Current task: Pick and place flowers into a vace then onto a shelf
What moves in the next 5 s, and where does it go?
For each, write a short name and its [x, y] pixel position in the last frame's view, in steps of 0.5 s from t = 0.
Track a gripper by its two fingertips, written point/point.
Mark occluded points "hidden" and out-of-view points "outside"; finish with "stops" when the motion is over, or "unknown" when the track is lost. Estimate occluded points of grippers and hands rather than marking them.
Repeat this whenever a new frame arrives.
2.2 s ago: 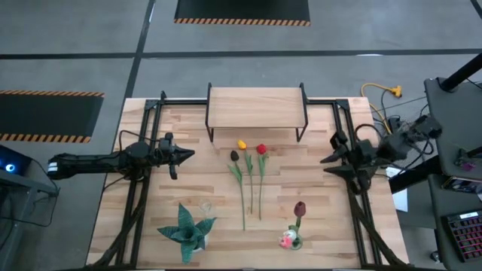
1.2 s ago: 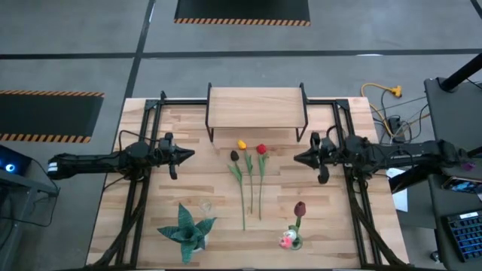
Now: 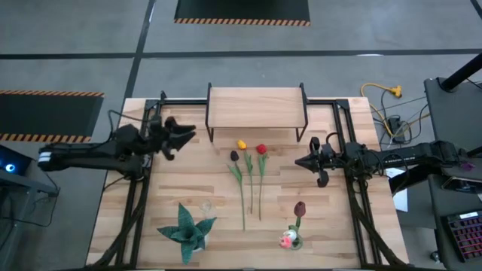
robot's left gripper: [200, 129]/[200, 135] [226, 132]/[229, 136] [233, 149]/[240, 151] [232, 170]/[239, 171] [242, 178]/[248, 178] [247, 179]/[253, 178] [235, 180]/[242, 180] [238, 181]/[245, 181] [236, 184]/[243, 184] [237, 184]/[238, 184] [240, 176]/[240, 176]
robot's right gripper: [295, 162]/[295, 162] [295, 161]/[295, 161] [294, 158]/[294, 158] [294, 158]/[294, 158] [294, 157]/[294, 157] [294, 156]/[294, 156] [294, 155]/[294, 155] stops

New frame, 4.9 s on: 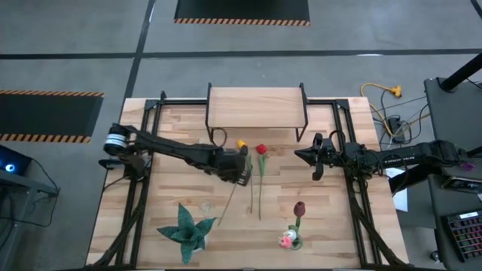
dark purple tulip: [235, 183] [242, 165] [237, 159] [214, 164] [198, 169] [199, 174] [203, 179] [206, 182] [208, 182] stops
robot's left gripper: [239, 178]/[239, 178] [245, 166]/[245, 166] [238, 165]/[238, 165] [210, 172]/[210, 172] [198, 172]/[198, 172] [201, 180]/[201, 180] [204, 182]/[202, 185] [201, 179]/[196, 186] [193, 145]/[189, 153] [220, 141]/[220, 152] [246, 126]/[255, 134]

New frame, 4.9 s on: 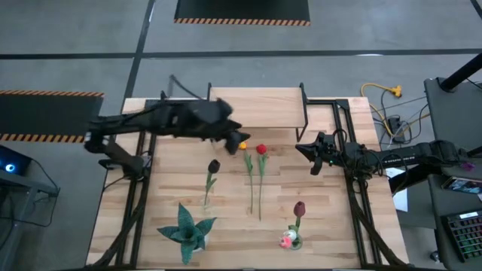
yellow tulip: [249, 171] [249, 171] [249, 171] [249, 171] [249, 171] [248, 172] [246, 173] [247, 173] [246, 172] [244, 170] [256, 153]
robot's left gripper: [241, 126]/[249, 135] [254, 138]/[266, 143] [243, 152]/[255, 154] [244, 168]/[254, 167] [242, 168]/[252, 168] [244, 170]/[244, 170] [244, 169]/[251, 170] [246, 169]/[255, 172] [245, 171]/[246, 172] [248, 168]/[248, 168] [258, 152]/[258, 152]

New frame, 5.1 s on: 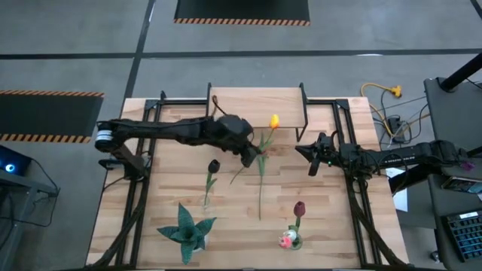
yellow tulip: [258, 150] [257, 149] [218, 174] [212, 178] [207, 182] [202, 186] [197, 186] stops
robot's left gripper: [260, 150]/[260, 150] [253, 157]/[252, 157] [215, 182]/[215, 182] [200, 184]/[200, 184] [203, 185]/[202, 185] [207, 184]/[202, 190] [200, 180]/[192, 188] [208, 185]/[202, 192] [208, 184]/[200, 194] [203, 182]/[196, 192] [194, 182]/[188, 192]
robot's right gripper: [295, 147]/[295, 147] [301, 135]/[301, 135] stops

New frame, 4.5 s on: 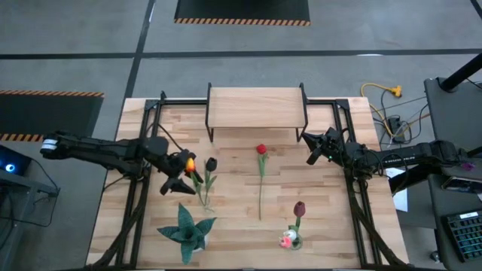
red tulip: [261, 176] [261, 176] [261, 176] [261, 176] [261, 176] [261, 176] [261, 176] [261, 176] [260, 177] [256, 181] [251, 183]
robot's left gripper: [203, 182]/[196, 192] [194, 182]/[188, 192] [186, 171]/[179, 183] [204, 132]/[203, 145] [244, 118]/[251, 127] [262, 130]/[273, 136] [256, 151]/[268, 155] [254, 168]/[266, 170] [257, 175]/[267, 176] [256, 178]/[256, 178] [259, 178]/[259, 178]

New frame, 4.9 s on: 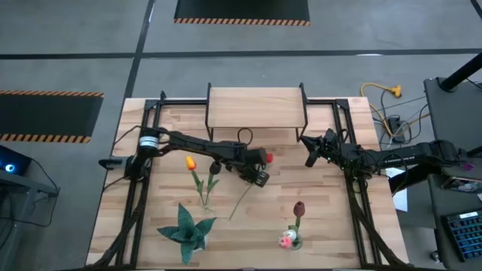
yellow tulip: [198, 183] [198, 183] [198, 183] [199, 184] [199, 185] [200, 186] [200, 180] [199, 175] [194, 167] [199, 174] [201, 179]
red tulip: [252, 184] [248, 179] [244, 174] [234, 175] [220, 180] [206, 185] [200, 191] [198, 193] [197, 192] [191, 195] [186, 202]
robot's left gripper: [256, 180]/[256, 180] [274, 174]/[274, 174] [255, 170]/[255, 170] [218, 186]/[218, 186] [198, 186]/[198, 186] [201, 188]/[200, 189] [202, 179]/[196, 187] [195, 174]/[188, 183] [190, 159]/[185, 168] [202, 171]/[198, 178] [209, 172]/[200, 184]

